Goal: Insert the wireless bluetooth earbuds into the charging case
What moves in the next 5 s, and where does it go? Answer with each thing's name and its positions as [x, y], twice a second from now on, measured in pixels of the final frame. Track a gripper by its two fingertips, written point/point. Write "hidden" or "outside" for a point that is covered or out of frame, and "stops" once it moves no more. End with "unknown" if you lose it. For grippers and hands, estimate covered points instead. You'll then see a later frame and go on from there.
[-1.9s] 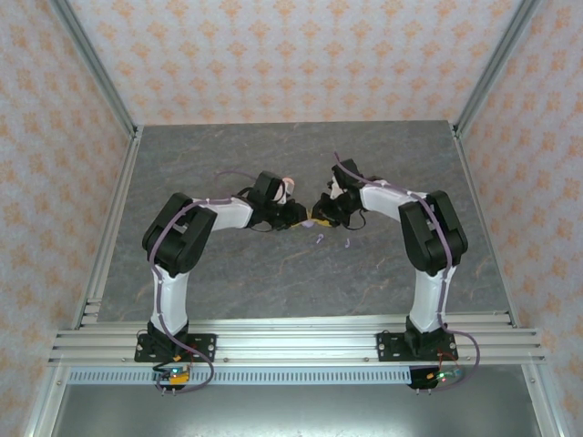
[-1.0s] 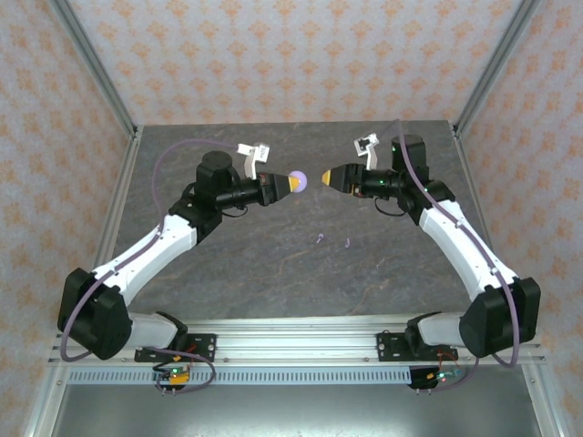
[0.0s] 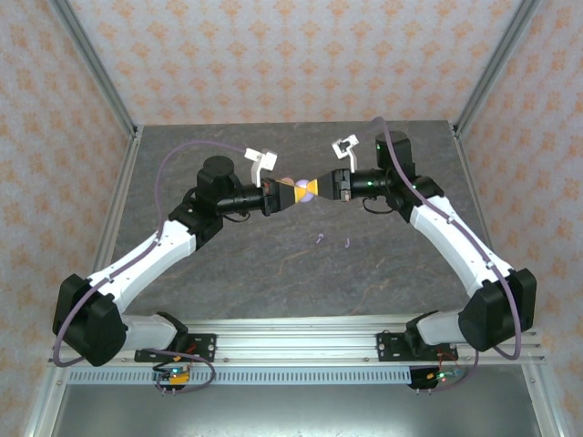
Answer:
purple charging case: [304, 190] [304, 191] [303, 192] [302, 196] [302, 205] [303, 209] [304, 208] [306, 210] [307, 212] [304, 213] [302, 214]
robot's left gripper: [301, 190]/[303, 192] [297, 192]/[304, 196] [299, 194]/[307, 199] [302, 197]/[306, 200] [301, 199]/[304, 201] [303, 207]/[305, 212] [305, 207]/[308, 212] [306, 211]/[309, 217] [307, 213]/[310, 219] [305, 220]/[308, 225] [301, 217]/[305, 222]
robot's right gripper: [308, 188]/[310, 187] [308, 189]/[310, 189] [308, 189]/[310, 188] [307, 192]/[309, 192] [307, 194]/[314, 192] [310, 206]/[319, 202] [311, 210]/[322, 206] [313, 204]/[326, 200] [326, 191]/[344, 188] [346, 207]/[363, 209] [335, 234]/[342, 235]

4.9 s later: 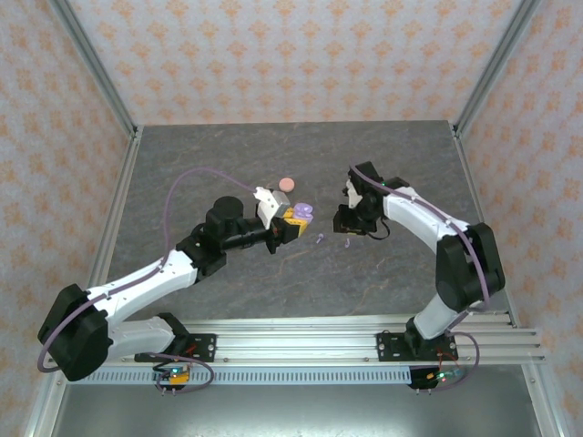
purple earbud: [347, 243] hidden hidden [357, 241] hidden hidden hidden hidden [334, 234] stops
robot's right gripper: [337, 230]/[346, 231] [332, 247]/[338, 247] [339, 248]/[344, 248] [348, 244]/[353, 244] [354, 228]/[359, 228] [364, 238]/[365, 238] [355, 240]/[357, 240] [345, 239]/[347, 239] [336, 227]/[337, 227] [326, 220]/[327, 220] [330, 227]/[331, 227]

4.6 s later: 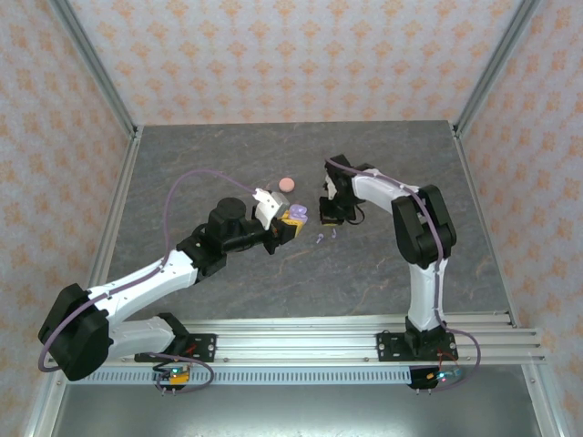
purple earbud: [334, 233] [334, 233] [336, 236] [335, 237] [334, 238] [333, 239] [333, 239] [334, 239] [337, 237] [332, 218] [328, 193]
robot's right gripper: [325, 224]/[326, 224] [331, 227]/[332, 227] [342, 231]/[343, 231] [341, 241]/[342, 241] [334, 233]/[341, 232] [327, 232]/[335, 229] [329, 235]/[336, 232] [331, 236]/[336, 234] [333, 234]/[337, 234] [333, 214]/[336, 215] [330, 186]/[332, 188]

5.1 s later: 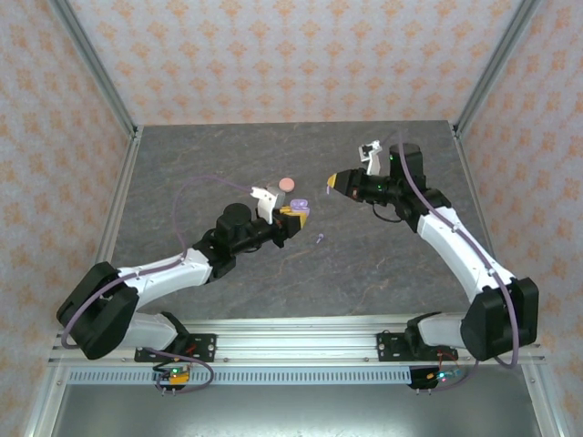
purple charging case: [299, 209] [305, 203] [309, 199] [309, 198] [309, 198] [308, 198] [301, 201] [288, 206] [279, 210] stops
purple earbud: [328, 188] [319, 192] [314, 194] [313, 195] [312, 196] [312, 198] [304, 201] [293, 206] [283, 210] stops
robot's left gripper: [300, 212]/[304, 215] [308, 207]/[311, 209] [310, 202]/[313, 205] [311, 201]/[314, 203] [311, 201]/[314, 203] [311, 201]/[314, 204] [305, 205]/[308, 208] [289, 209]/[293, 213] [277, 214]/[282, 218] stops
robot's right gripper: [330, 182]/[332, 183] [317, 184]/[319, 185] [315, 186]/[317, 187] [314, 186]/[316, 187] [314, 190]/[317, 190] [312, 193]/[320, 195] [320, 193]/[332, 195] [333, 208]/[348, 211] [326, 230]/[339, 234] [317, 233]/[329, 237] [314, 231]/[326, 235]

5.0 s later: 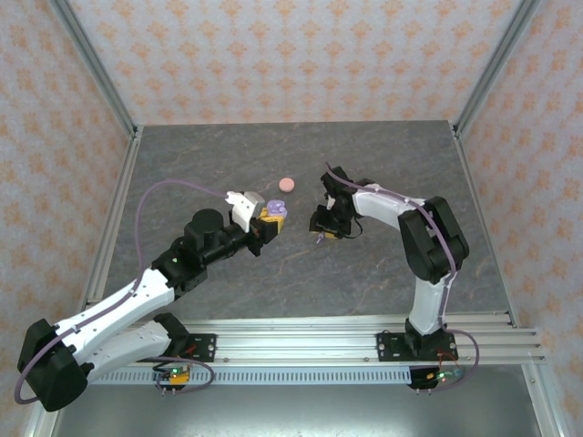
purple charging case: [277, 210] [275, 210] [274, 211] [273, 211] [273, 211] [273, 211] [274, 212] [275, 214] [277, 216] [285, 215] [295, 215]
purple earbud: [281, 211] [280, 210] [278, 211] [278, 211] [278, 211] [278, 211] [278, 212] [279, 214] [281, 216] [289, 214] [300, 215]
purple earbud: [320, 239] [316, 239] [317, 239] [317, 239] [317, 239] [318, 239] [320, 239] [319, 235] [315, 219] [308, 206] [298, 205]
robot's left gripper: [276, 214]/[281, 217] [275, 214]/[280, 217] [273, 214]/[277, 218] [273, 214]/[277, 218] [273, 214]/[277, 218] [273, 214]/[277, 218] [273, 215]/[278, 218] [274, 217]/[279, 220] [276, 219]/[281, 222] [285, 218]/[289, 220] [296, 218]/[300, 221]
robot's right gripper: [314, 231]/[326, 235] [305, 231]/[318, 234] [311, 235]/[324, 235] [306, 234]/[318, 230] [310, 237]/[320, 234] [312, 237]/[319, 235] [312, 237]/[318, 235] [318, 234]/[323, 234] [310, 213]/[315, 214] [305, 197]/[309, 198] [295, 197]/[300, 198]

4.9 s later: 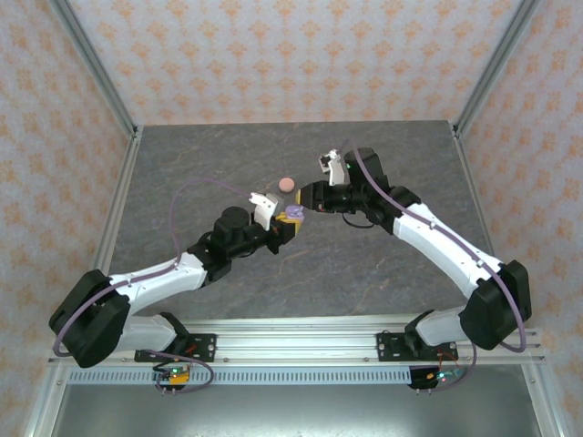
purple charging case: [294, 215] [298, 215] [298, 214] [297, 213] [297, 213] [298, 212] [298, 212] [298, 212] [297, 211] [298, 215] [305, 229]
purple earbud: [299, 215] [302, 215] [302, 215] [302, 214] hidden [303, 213] hidden hidden hidden hidden [310, 229]
purple earbud: [300, 205] [294, 206] [294, 207] [293, 208] [292, 208] [292, 207] [292, 208] [292, 208] [292, 208] [294, 213] [303, 228]
robot's left gripper: [294, 218]/[298, 221] [298, 218]/[302, 221] [298, 217]/[302, 220] [298, 216]/[302, 219] [298, 216]/[302, 219] [299, 215]/[302, 217] [299, 215]/[303, 217] [298, 214]/[302, 216] [298, 213]/[302, 215] [298, 218]/[302, 221] [303, 231]/[306, 235]

